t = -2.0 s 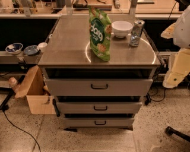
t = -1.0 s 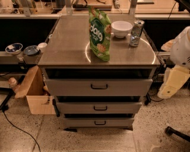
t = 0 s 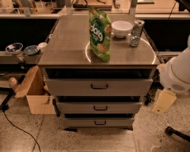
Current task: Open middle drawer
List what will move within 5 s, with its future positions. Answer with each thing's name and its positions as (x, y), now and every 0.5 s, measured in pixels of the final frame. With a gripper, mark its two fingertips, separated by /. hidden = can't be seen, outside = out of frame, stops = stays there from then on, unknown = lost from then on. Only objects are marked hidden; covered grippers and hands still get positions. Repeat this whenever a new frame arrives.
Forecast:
robot gripper: (158, 67)/(155, 113) (155, 76)/(152, 120) (153, 84)/(149, 127) (150, 88)/(145, 130) (144, 95)/(139, 134) (139, 100)/(139, 137) (136, 101)/(140, 139) (135, 101)/(138, 138) (132, 102)/(134, 138) (131, 103)/(130, 138) (129, 103)/(127, 136)

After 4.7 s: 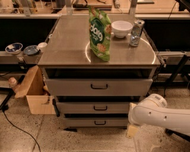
robot gripper: (131, 104)/(129, 137) (128, 103)/(126, 135) (123, 101)/(120, 132) (119, 100)/(116, 129) (117, 100)/(114, 128) (116, 100)/(113, 129) (116, 101)/(113, 129) (116, 102)/(113, 125) (115, 104)/(114, 117) (115, 106)/(114, 113) (115, 106)/(115, 114)

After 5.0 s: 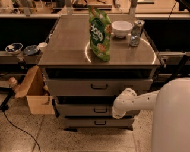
gray drawer with black handle: (99, 107) (99, 109) (99, 110) (99, 111) (99, 113) (99, 114) (99, 115) (99, 116) stops
robot gripper: (115, 106)/(115, 114) (116, 108)/(115, 115) (116, 110)/(115, 117) (117, 113)/(116, 120) (117, 116)/(117, 123) (119, 118)/(118, 125) (120, 120)/(119, 128) (121, 122)/(120, 130) (121, 123)/(121, 131) (123, 126)/(122, 132) (130, 136)/(129, 141)

